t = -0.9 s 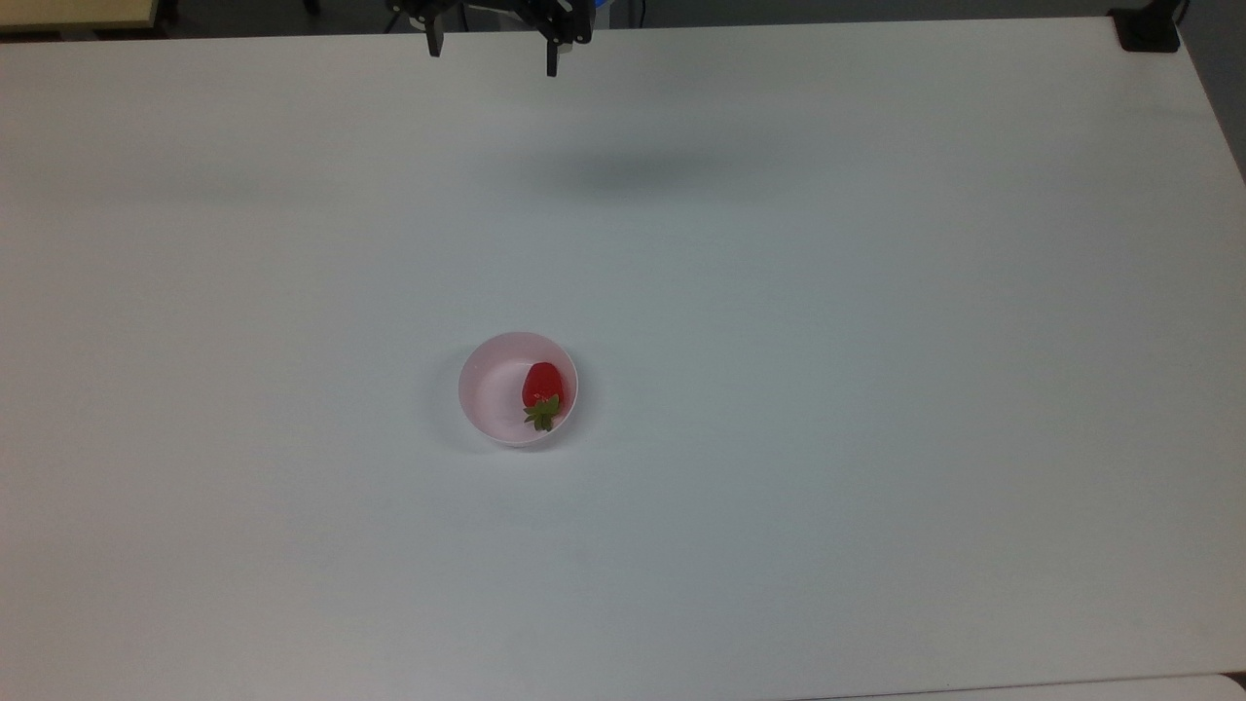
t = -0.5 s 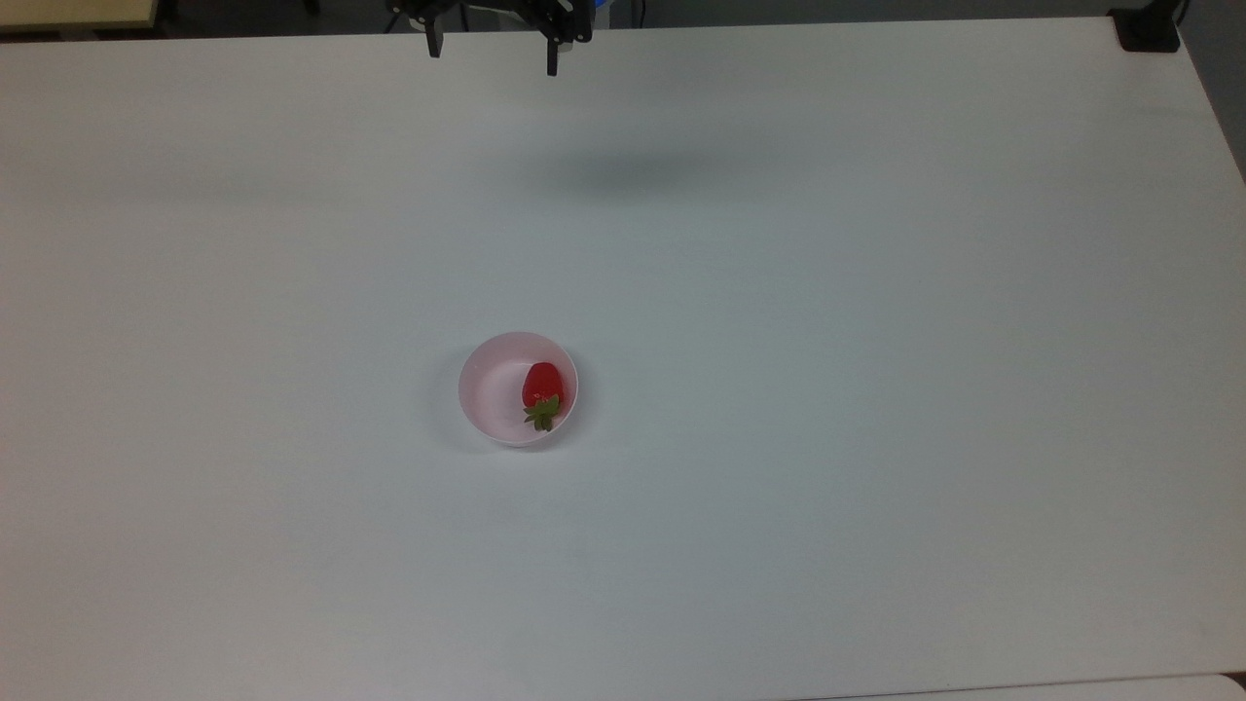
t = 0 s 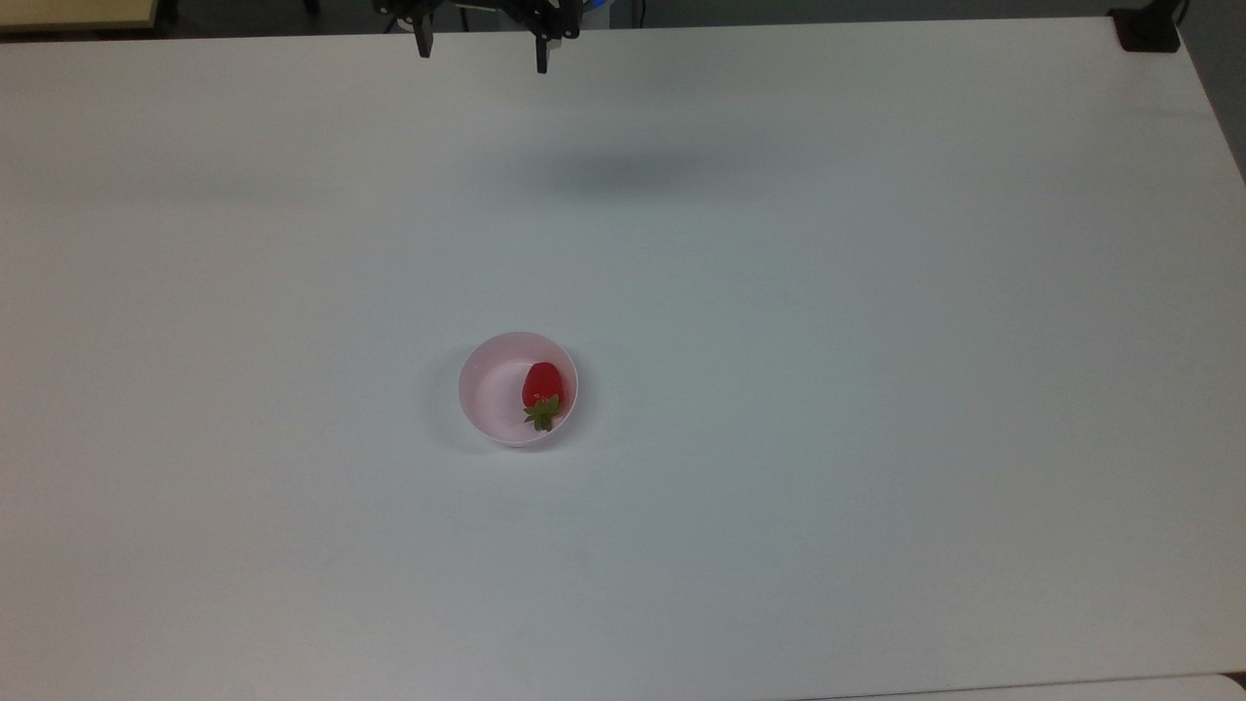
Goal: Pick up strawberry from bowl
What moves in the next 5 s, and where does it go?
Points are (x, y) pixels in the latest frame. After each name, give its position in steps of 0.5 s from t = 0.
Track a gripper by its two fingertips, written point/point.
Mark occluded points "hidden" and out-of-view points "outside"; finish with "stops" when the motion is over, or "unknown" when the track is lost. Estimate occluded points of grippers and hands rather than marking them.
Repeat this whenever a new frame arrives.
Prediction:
red strawberry with green leaves: (543, 393) (543, 393) (543, 393) (543, 393) (543, 393) (543, 393) (531, 395) (519, 393) (499, 374) (435, 349) (340, 370)
gripper: (432, 52)/(537, 65) (445, 67)/(549, 78) (459, 179)/(557, 188) (474, 301)/(557, 311) (479, 354)/(558, 365) (484, 376)/(556, 385) (488, 389)/(555, 398) (500, 394)/(544, 399) (497, 375)/(540, 380) (420, 353)/(465, 358) (305, 373)/(350, 378)

